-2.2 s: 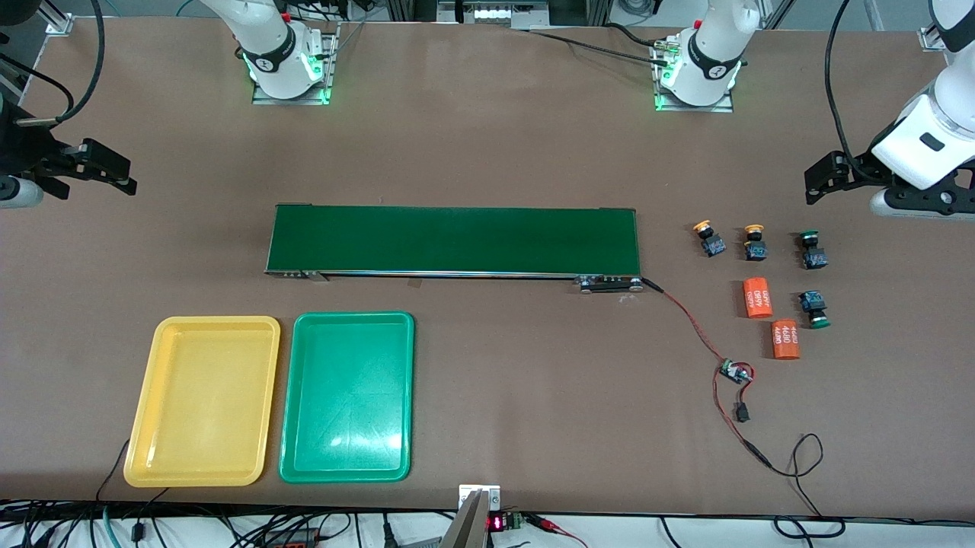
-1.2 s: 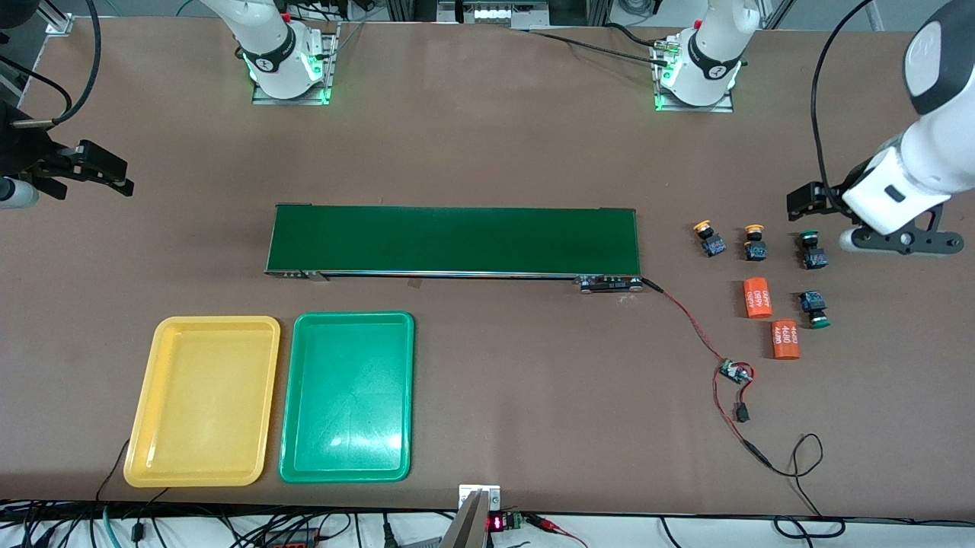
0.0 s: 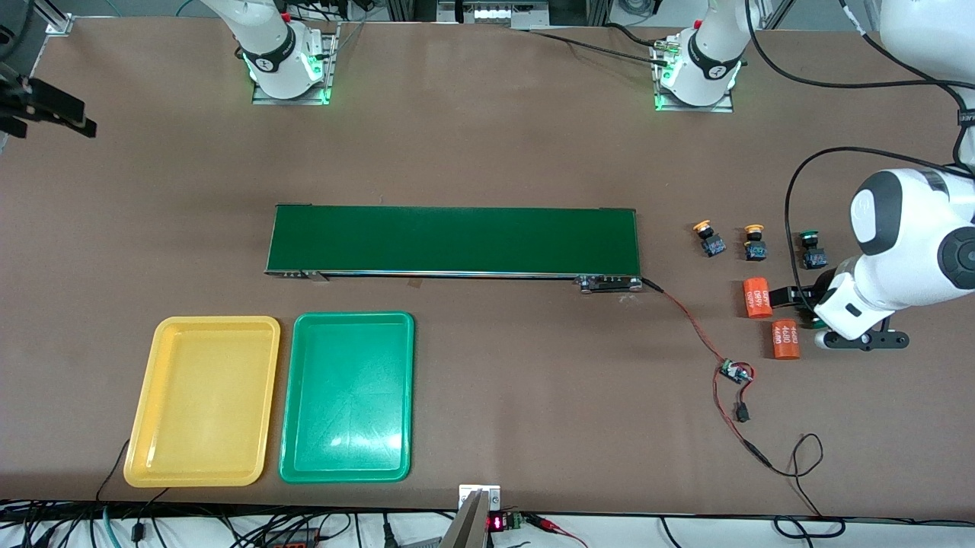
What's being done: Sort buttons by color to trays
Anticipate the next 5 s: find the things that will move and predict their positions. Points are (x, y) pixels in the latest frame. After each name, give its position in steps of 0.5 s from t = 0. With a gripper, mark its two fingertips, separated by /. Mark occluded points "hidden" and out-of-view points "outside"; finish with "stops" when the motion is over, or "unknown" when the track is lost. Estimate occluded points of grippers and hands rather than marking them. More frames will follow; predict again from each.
orange cylinder: (785, 339) (785, 339) (784, 339) (783, 339) (781, 339) (775, 338) (755, 328) (708, 309) hidden hidden (581, 234)
robot's left gripper: (773, 304)/(820, 303) (777, 328)/(820, 327) (772, 336)/(813, 336) (755, 322)/(795, 322) (761, 334)/(801, 335) (763, 336)/(785, 337) (753, 319)/(777, 322) (676, 290)/(700, 294) (616, 255)/(635, 270) (587, 219)/(594, 240) (587, 219)/(592, 247)
robot's right gripper: (30, 134)/(93, 133) (39, 201)/(105, 200) (7, 199)/(74, 203) (38, 218)/(104, 219) (49, 220)/(115, 220) (56, 218)/(122, 217) (55, 216)/(121, 215) (54, 215)/(120, 214) (55, 216)/(122, 214) (57, 213)/(123, 212) (58, 205)/(123, 205)

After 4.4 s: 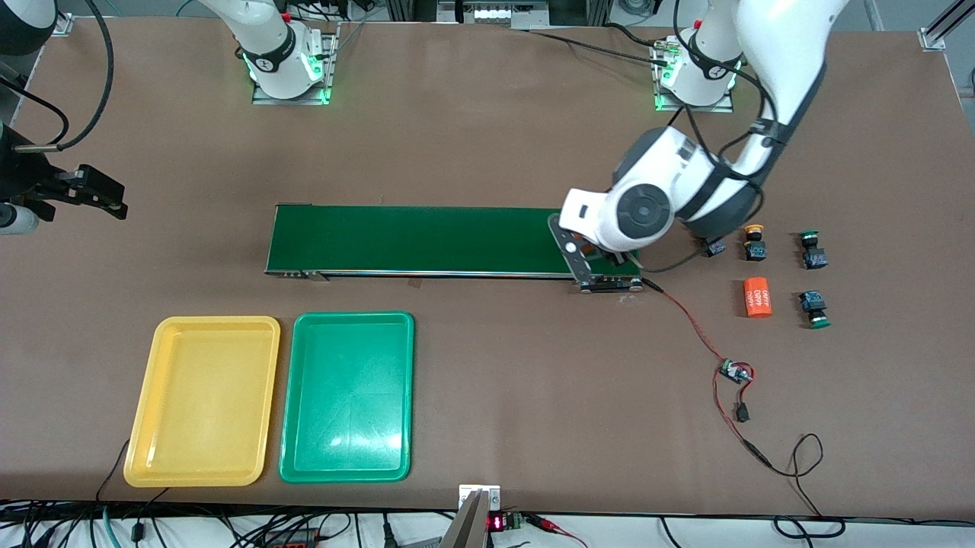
orange cylinder: hidden (582, 234) (576, 234) (568, 234) (558, 234) (549, 234) (540, 234) (530, 234) (521, 234) (511, 234) (502, 234)
orange cylinder: (757, 297) (757, 297) (757, 297) (757, 297) (757, 297) (756, 297) (746, 293) (716, 278) (668, 262) (621, 246) (595, 240)
robot's left gripper: (590, 225)/(600, 245) (586, 221)/(590, 243) (618, 226)/(633, 266) (694, 256)/(734, 278) (739, 289)/(781, 296) (733, 294)/(770, 298) (740, 289)/(761, 292) (706, 262)/(723, 277) (627, 227)/(636, 249) (600, 219)/(605, 240) (599, 226)/(604, 253)

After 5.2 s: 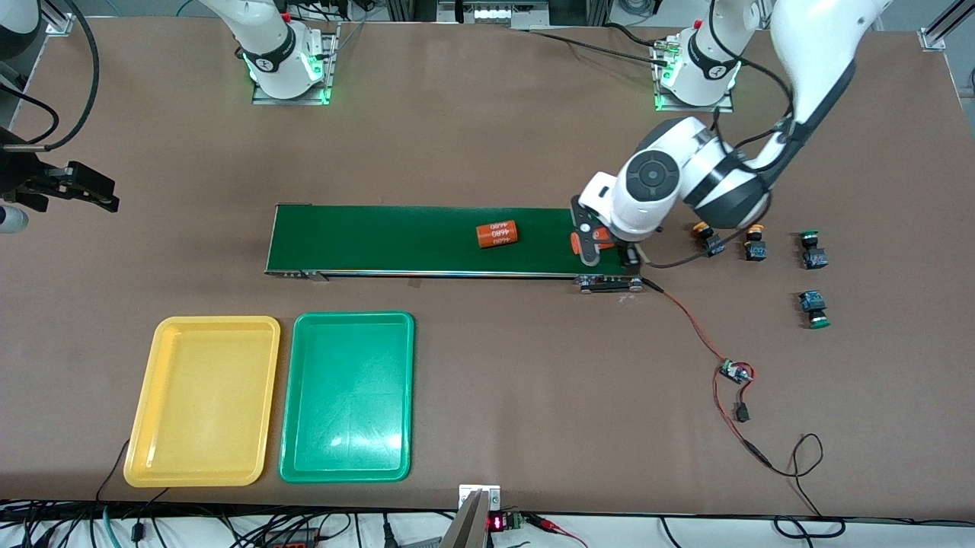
orange cylinder: (497, 234) (488, 234) (478, 234) (469, 234) (458, 234) (449, 234) (439, 234) (430, 234) (421, 234) (412, 234) (402, 234)
orange cylinder: (591, 241) (582, 239) (573, 239) (564, 239) (554, 239) (545, 239) (535, 239) (526, 239) (516, 239) (507, 239) (498, 239)
green push button: (815, 309) (815, 309) (815, 309) (815, 309) (814, 309) (797, 300) (712, 276) (625, 248) (580, 233) (576, 235) (568, 236)
robot's left gripper: (612, 223)/(622, 263) (689, 249)/(724, 281) (778, 282)/(823, 301) (808, 313)/(849, 316) (794, 311)/(828, 309) (789, 300)/(807, 299) (707, 273)/(726, 276) (589, 237)/(608, 237) (575, 230)/(594, 230) (580, 238)/(620, 237) (669, 258)/(713, 257)

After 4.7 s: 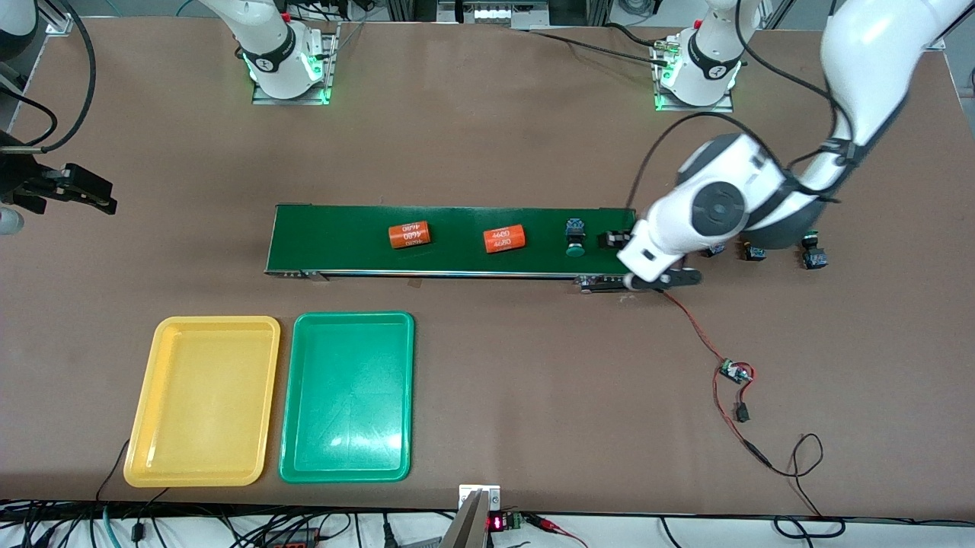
orange cylinder: (408, 234) (399, 234) (391, 234) (382, 234) (373, 234) (363, 234) (354, 234) (345, 234) (336, 236) hidden hidden
orange cylinder: (504, 239) (495, 239) (485, 239) (477, 239) (468, 239) (457, 239) (449, 239) (439, 238) (429, 237) (420, 237) (411, 237)
green push button: (574, 236) (566, 236) (557, 236) (548, 236) (539, 236) (529, 236) (520, 236) (511, 236) (502, 236) (492, 236) (483, 236)
yellow push button: (708, 237) (708, 237) (708, 237) (708, 237) (708, 238) (702, 241) (652, 236) (600, 231) (585, 233) (577, 234) (568, 234)
robot's left gripper: (605, 243)/(647, 240) (695, 263)/(738, 261) (722, 258)/(764, 261) (705, 244)/(744, 242) (692, 240)/(724, 236) (702, 244)/(718, 242) (638, 238)/(655, 241) (577, 229)/(594, 232) (586, 239)/(619, 244) (674, 260)/(716, 258) (752, 254)/(794, 255)
robot's right gripper: (47, 208)/(111, 209) (47, 208)/(112, 209) (57, 212)/(119, 211) (56, 213)/(119, 213) (60, 217)/(121, 217) (82, 237)/(139, 237) (91, 243)/(147, 244) (92, 243)/(148, 245) (145, 246)/(199, 243) (268, 245)/(314, 243) (382, 227)/(429, 226)

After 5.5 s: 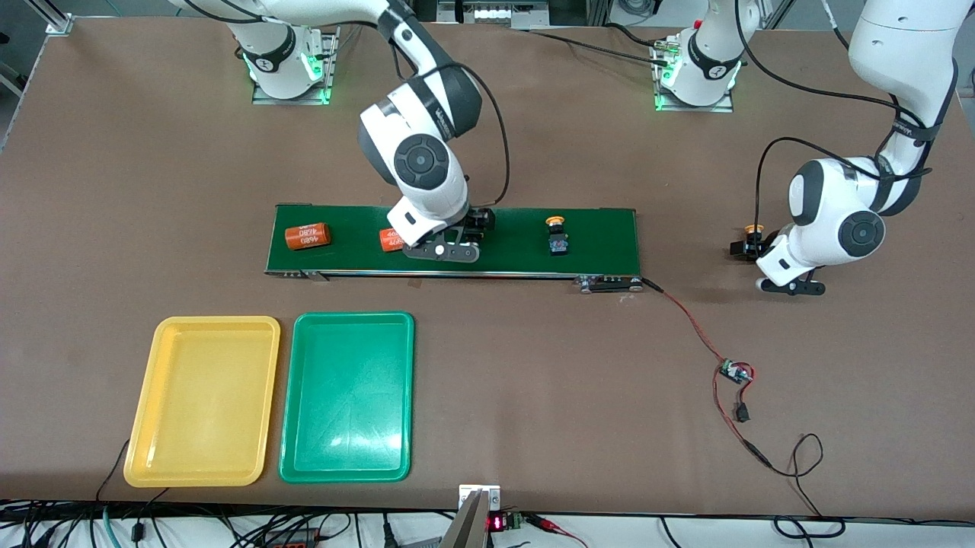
orange cylinder: (306, 236) (297, 236) (289, 236) (278, 237) (268, 237) (246, 247) (230, 269) stops
orange cylinder: (401, 237) (392, 237) (382, 237) (373, 237) (364, 236) (355, 237) (346, 236) hidden (324, 237) (317, 237) (309, 237)
green push button: (472, 236) hidden hidden hidden (381, 303) (344, 328) (332, 356) (332, 365) stops
yellow push button: (558, 234) (547, 234) (538, 234) (529, 234) (519, 234) (511, 234) (500, 234) (492, 234) (483, 234) hidden hidden
yellow push button: (754, 242) (753, 242) (713, 249) (661, 248) (608, 246) (585, 245) (575, 245) (566, 245) (557, 245) (548, 245) (540, 245)
green push button: hidden hidden hidden hidden (812, 250) (812, 250) hidden (811, 250) (811, 250) (796, 248) (780, 247)
robot's left gripper: (735, 252)/(773, 254) (742, 247)/(761, 248) (705, 254)/(723, 257) (621, 248)/(636, 252) (587, 248)/(610, 253) (655, 252)/(694, 258) (757, 261)/(802, 262) (797, 257)/(840, 257) (794, 259)/(834, 260) (801, 259)/(820, 259) (776, 256)/(794, 257)
robot's right gripper: (434, 224)/(477, 228) (437, 238)/(479, 242) (443, 236)/(479, 239) (449, 243)/(466, 246) (401, 288)/(419, 294) (336, 329)/(355, 334) (321, 359)/(339, 362) (313, 361)/(352, 366) (371, 291)/(414, 299) (435, 234)/(477, 240) (433, 230)/(475, 236)

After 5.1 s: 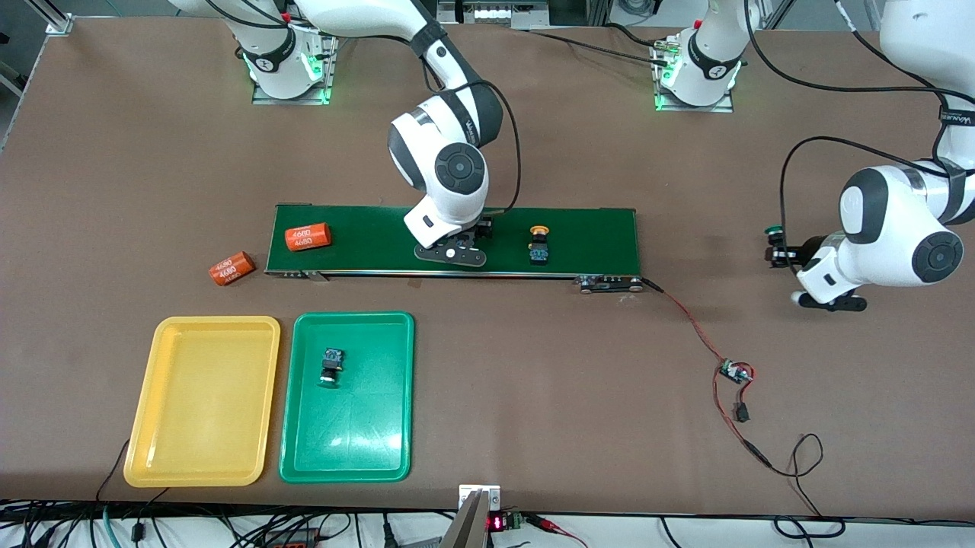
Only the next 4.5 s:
orange cylinder: (308, 237) (299, 237) (290, 237) (285, 237) hidden hidden hidden (273, 285) stops
yellow push button: hidden hidden hidden hidden (280, 338) (254, 350) (235, 369) (238, 378) stops
yellow push button: (538, 245) (530, 244) (521, 244) (513, 244) (505, 244) (497, 244) (488, 244) (479, 244) (472, 244) (463, 244)
green push button: (777, 247) (683, 244) (620, 241) (593, 236) (585, 236) (577, 236) (568, 236) (560, 236) (551, 236) (542, 236)
robot's left gripper: (765, 256)/(783, 257) (677, 257)/(694, 259) (591, 248)/(608, 250) (585, 242)/(609, 245) (620, 240)/(662, 244) (720, 213)/(773, 219) (784, 187)/(848, 191) (814, 204)/(878, 205) (820, 187)/(883, 187) (818, 182)/(882, 183)
robot's right gripper: (432, 231)/(473, 236) (434, 231)/(472, 237) (444, 233)/(461, 236) (417, 263)/(434, 267) (321, 316)/(339, 322) (221, 358)/(241, 359) (223, 374)/(243, 371) (223, 371)/(266, 365) (285, 317)/(330, 310) (359, 263)/(403, 260)

